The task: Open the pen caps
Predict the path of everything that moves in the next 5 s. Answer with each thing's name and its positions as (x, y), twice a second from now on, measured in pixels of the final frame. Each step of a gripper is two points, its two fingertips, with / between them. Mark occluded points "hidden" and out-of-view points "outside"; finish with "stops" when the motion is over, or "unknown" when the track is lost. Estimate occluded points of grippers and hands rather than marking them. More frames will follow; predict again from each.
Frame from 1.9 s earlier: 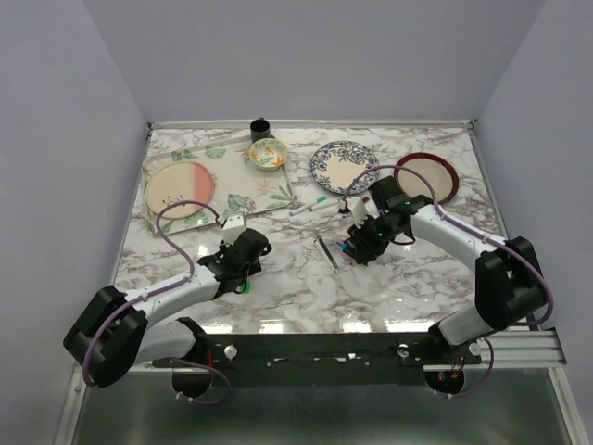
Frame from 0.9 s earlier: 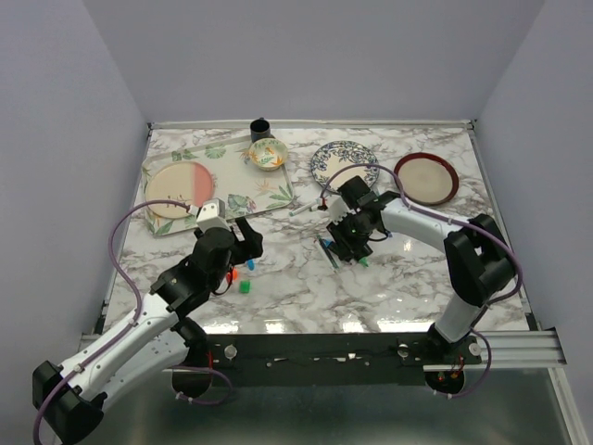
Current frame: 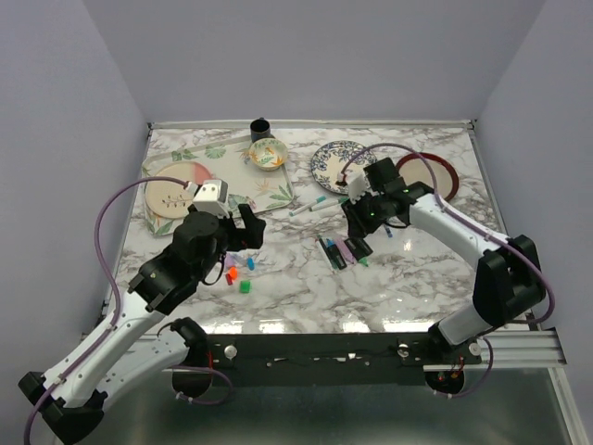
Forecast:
white and blue pen: (383, 222) (383, 222) (383, 222) (383, 222) (384, 222) (386, 222) (377, 221) (366, 227) (355, 234) (345, 245) (339, 252)
translucent blue pen cap: hidden hidden hidden hidden hidden (377, 210) (366, 204) (354, 209) (342, 215) hidden hidden
robot's left gripper: (232, 220)/(263, 221) (219, 223)/(253, 228) (217, 222)/(250, 227) (216, 222)/(249, 227) (216, 222)/(250, 227) (217, 222)/(251, 228) (255, 232)/(281, 235) (312, 224)/(327, 216) (339, 212)/(344, 209) (325, 214)/(325, 214) (254, 213)/(254, 213)
robot's right gripper: (350, 234)/(356, 229) (377, 211)/(379, 209) (378, 218)/(383, 216) (381, 221)/(386, 218) (385, 224)/(389, 222) (390, 225)/(390, 225) (380, 227)/(380, 227) (362, 235)/(362, 235) (356, 240)/(356, 240) (347, 241)/(347, 241) (344, 256)/(344, 256)

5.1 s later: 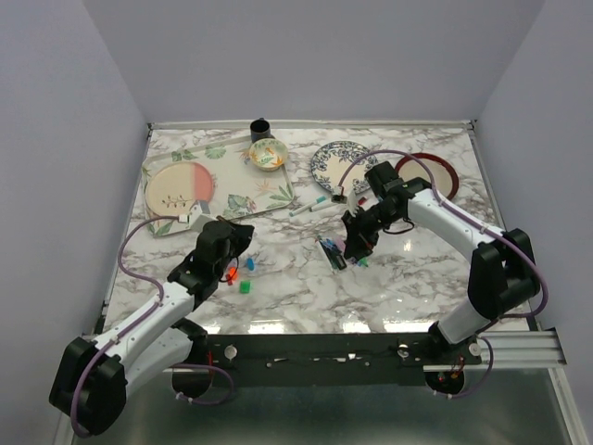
white and blue pen: (339, 252) (341, 251) (345, 248) (355, 243) stops
robot's left gripper: (250, 226)/(250, 226) (236, 252)/(237, 252) (233, 256)/(239, 253) (229, 252)/(246, 244) (231, 240)/(251, 231) (229, 236)/(252, 228) (227, 218)/(253, 212) (220, 222)/(251, 225) (216, 220)/(248, 222) stops
robot's right gripper: (345, 255)/(345, 255) (347, 254)/(347, 254) (349, 250)/(349, 250) (357, 243)/(357, 243) (362, 245)/(362, 245) (362, 248)/(364, 246) (366, 240)/(370, 238) (381, 208)/(389, 204) (386, 208)/(390, 205) (383, 208)/(388, 205) (380, 213)/(386, 209)

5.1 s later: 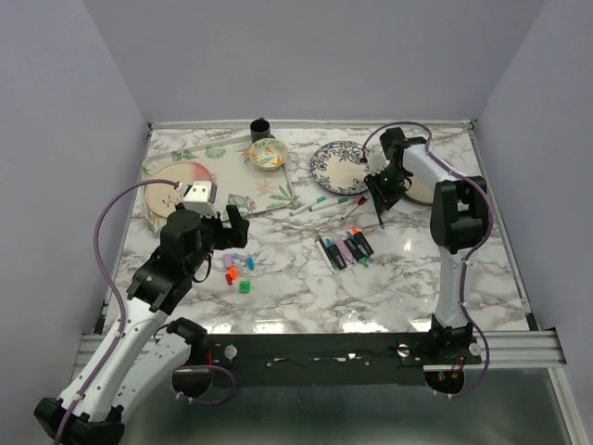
teal-blue pen: (378, 212) (378, 212) (379, 214) (371, 220) (358, 228) (344, 230) (339, 237) (335, 246) (336, 247) (339, 246) (353, 240)
clear pen cap: hidden hidden (370, 202) (363, 207) (350, 213) (335, 214) hidden hidden hidden (247, 263) (249, 262)
white pen with red tip: (354, 208) (354, 208) (348, 212) (342, 216) stops
red pen cap: (362, 200) (362, 200) (356, 204) (350, 209) (350, 209) (350, 209) hidden hidden hidden hidden hidden
robot's left gripper: (216, 218)/(247, 220) (216, 218)/(247, 220) (216, 218)/(247, 220) (228, 218)/(257, 222) (287, 237)/(303, 232) (320, 218)/(334, 210) (331, 214)/(334, 212) (277, 195)/(277, 195) (248, 223)/(248, 223) (238, 250)/(240, 249) (233, 256)/(243, 251)
robot's right gripper: (378, 214)/(385, 210) (375, 213)/(382, 210) (378, 216)/(380, 215) (386, 231)/(386, 231) (358, 233)/(358, 233) (348, 238)/(348, 238) (346, 242)/(346, 242) (338, 251)/(338, 251) (340, 252)/(340, 252) (343, 249)/(343, 249) (349, 243)/(349, 243)

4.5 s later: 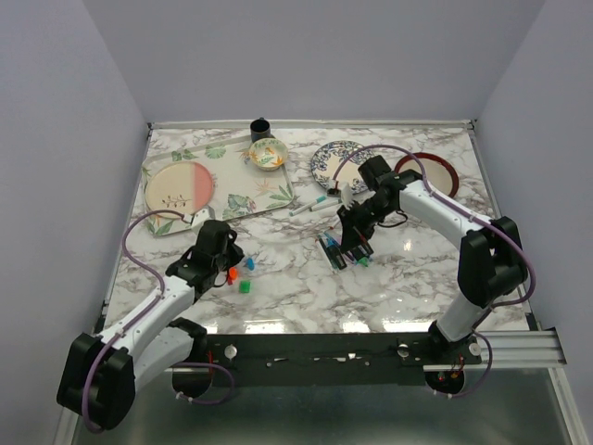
teal-blue pen: (338, 247) (352, 240) (366, 236) (375, 238) (372, 243) stops
white pen with red tip: (342, 216) (342, 216) (342, 216) (342, 216) (342, 216) (342, 216) (342, 216) (342, 216) (338, 217) (336, 208) (352, 188)
red pen cap: hidden hidden (350, 209) (350, 209) (350, 209) (350, 209) hidden hidden hidden hidden (357, 199)
robot's left gripper: (238, 250)/(240, 249) (233, 256)/(242, 251) (225, 244)/(248, 232) (219, 214)/(247, 206) (211, 218)/(243, 219) (205, 216)/(238, 218) (203, 215)/(235, 216) (204, 214)/(236, 216) (204, 214)/(236, 216) (211, 215)/(242, 218) (255, 223)/(275, 227)
robot's right gripper: (342, 249)/(342, 249) (348, 244)/(348, 244) (370, 235)/(370, 235) (374, 243)/(376, 242) (363, 228)/(370, 224) (354, 222)/(351, 208) (343, 214)/(336, 204) (343, 219)/(338, 212) (342, 219)/(340, 217) (334, 215)/(334, 215) (351, 188)/(351, 188)

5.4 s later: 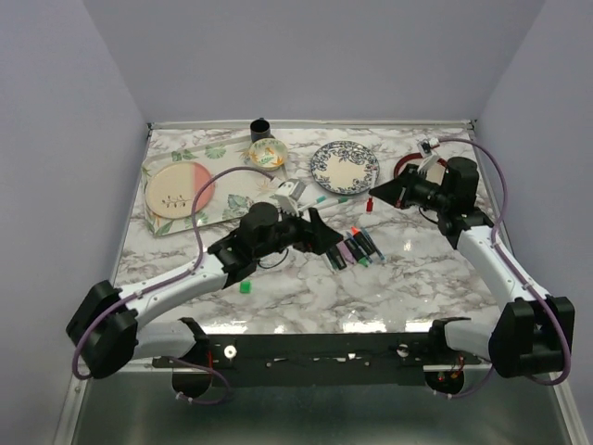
white pen with red tip: (372, 194) (373, 195) (381, 207) (388, 218) hidden (362, 210) (363, 210) (363, 210) (370, 211) (378, 224) (389, 224)
robot's left gripper: (323, 228)/(343, 234) (360, 209)/(379, 212) (373, 213)/(373, 213) (358, 268)/(358, 268) (340, 271)/(340, 271) (351, 233)/(351, 233) (370, 228)/(370, 228) (369, 229)/(372, 229) (378, 230)/(379, 231) (380, 241)/(381, 242) (377, 254)/(377, 254)
robot's right gripper: (372, 190)/(372, 190) (374, 198)/(374, 198) (377, 201)/(377, 201) (420, 206)/(420, 206) (408, 203)/(408, 203) (368, 206)/(371, 213) (365, 209)/(366, 211) (365, 210)/(365, 210) (377, 209)/(377, 209) (383, 220)/(383, 220) (384, 224)/(384, 224)

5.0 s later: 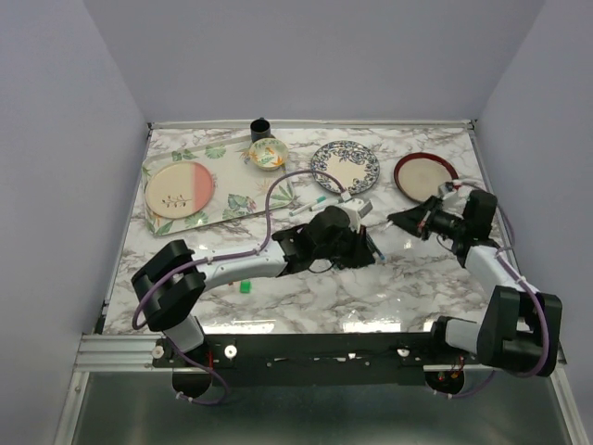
white pen with red tip: (390, 223) (414, 203) (389, 201) (381, 212) (379, 231) (377, 240) (374, 246) stops
robot's left gripper: (373, 262)/(374, 262) (337, 304)/(338, 304) (277, 279)/(278, 279) (257, 273)/(263, 274) (254, 265)/(266, 268) (250, 239)/(280, 245) (233, 234)/(265, 243) (218, 227)/(252, 234) stops
robot's right gripper: (391, 217)/(391, 217) (417, 198)/(417, 198) (385, 194)/(385, 194) (378, 212)/(378, 212) (378, 227)/(378, 226) (375, 241)/(381, 238) (368, 222)/(370, 206) (346, 207)/(337, 190) (333, 213)/(326, 200) (332, 208)/(327, 198) (333, 208)/(332, 207)

